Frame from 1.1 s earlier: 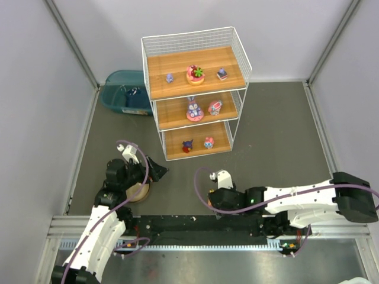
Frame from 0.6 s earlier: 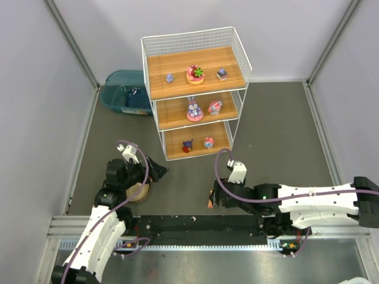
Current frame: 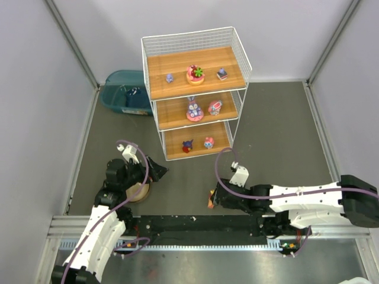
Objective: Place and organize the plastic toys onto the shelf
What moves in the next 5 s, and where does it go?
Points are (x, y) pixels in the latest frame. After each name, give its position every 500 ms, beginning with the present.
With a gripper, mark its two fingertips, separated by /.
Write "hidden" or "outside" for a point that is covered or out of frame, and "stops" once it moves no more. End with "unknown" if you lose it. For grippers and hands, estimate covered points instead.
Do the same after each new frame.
yellow bear toy with red shirt: (212, 199) (212, 199) (212, 199) (212, 197) (210, 191) (201, 178) (187, 158) (188, 135) (188, 132) (186, 130) (184, 125)
right gripper: (213, 205)/(213, 192) (212, 205)/(208, 196) (211, 205)/(207, 197) (212, 202)/(210, 193) (209, 197)/(212, 187) (199, 184)/(208, 176) (185, 164)/(194, 157) (183, 140)/(195, 135) (182, 139)/(195, 132) (180, 137)/(193, 131) (178, 132)/(191, 127)

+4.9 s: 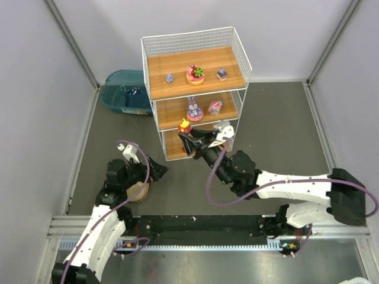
yellow bear toy with red shirt: (185, 127) (180, 118) (171, 115) stops
right gripper: (179, 134)/(191, 128) (174, 124)/(187, 120) (166, 121)/(178, 116) (166, 117)/(178, 113) (167, 117)/(179, 112) (168, 117)/(178, 112) (168, 117)/(178, 112) (167, 117)/(178, 112) (167, 118)/(179, 112) stops

